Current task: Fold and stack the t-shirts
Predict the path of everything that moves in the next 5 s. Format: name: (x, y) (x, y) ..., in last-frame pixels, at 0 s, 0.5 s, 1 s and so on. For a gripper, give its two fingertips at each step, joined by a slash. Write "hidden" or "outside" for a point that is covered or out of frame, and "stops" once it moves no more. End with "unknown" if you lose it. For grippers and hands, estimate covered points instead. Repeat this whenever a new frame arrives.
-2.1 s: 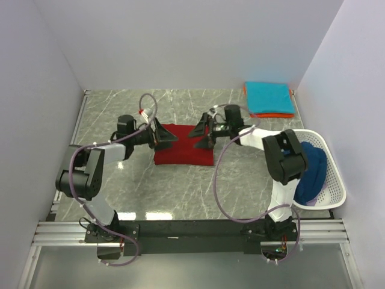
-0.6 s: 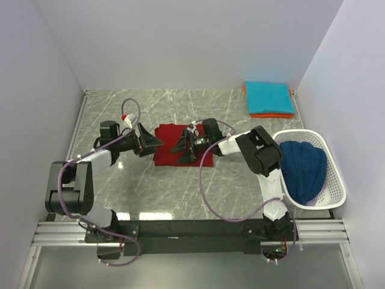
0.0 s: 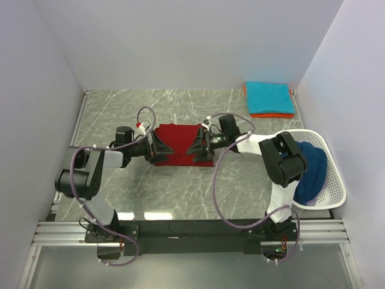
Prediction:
robot's left gripper: (168, 158)/(173, 152) (156, 159)/(162, 151) (175, 130)/(183, 146) (205, 167)/(205, 168) (210, 165)/(209, 169) (212, 165)/(212, 165) (211, 160)/(211, 160) (213, 156)/(213, 156) (216, 152)/(216, 152) (217, 152)/(217, 152) (215, 148)/(215, 148)
robot's right gripper: (186, 154)/(192, 160) (204, 157)/(209, 164) (221, 143)/(231, 149) (224, 143)/(233, 152) (224, 143)/(233, 154) (223, 142)/(232, 153) (222, 137)/(227, 150) (210, 137)/(214, 149) (207, 136)/(209, 141) (207, 132)/(209, 136) (203, 130)/(207, 137)

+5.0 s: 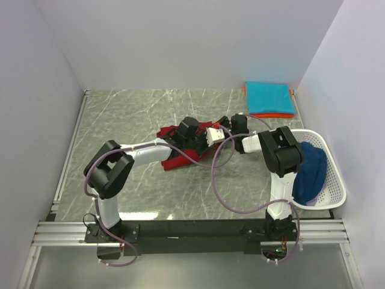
red folded t-shirt: (188, 144) (188, 144) (194, 138) (214, 116) (224, 103) (232, 98) (239, 93) (245, 88) (248, 85) (253, 82) (261, 82)
robot's left gripper: (215, 148)/(215, 148) (215, 150)/(215, 150) (213, 145)/(216, 153) (182, 138)/(192, 151) (175, 152)/(186, 164) (172, 156)/(183, 168) (171, 156)/(183, 168) stops
robot's right gripper: (203, 129)/(207, 136) (202, 133)/(206, 141) (206, 132)/(206, 132) (227, 102)/(227, 102) (234, 88)/(234, 88) (240, 82)/(240, 82) (249, 79)/(249, 79) (251, 74)/(251, 74) (253, 71)/(253, 71) (256, 69)/(256, 69) (268, 69)/(268, 69)

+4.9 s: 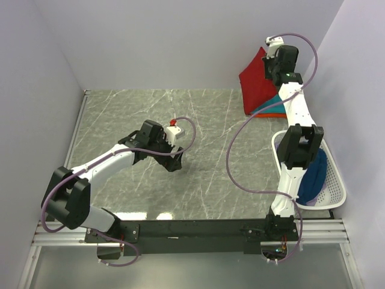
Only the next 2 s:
red folded t-shirt: (260, 81) (262, 83) (263, 88) (264, 93) (266, 95)
robot's right gripper: (266, 69)/(266, 69) (272, 70)/(272, 70) (278, 72)/(278, 72) (279, 77)/(279, 77) (284, 76)/(295, 71)

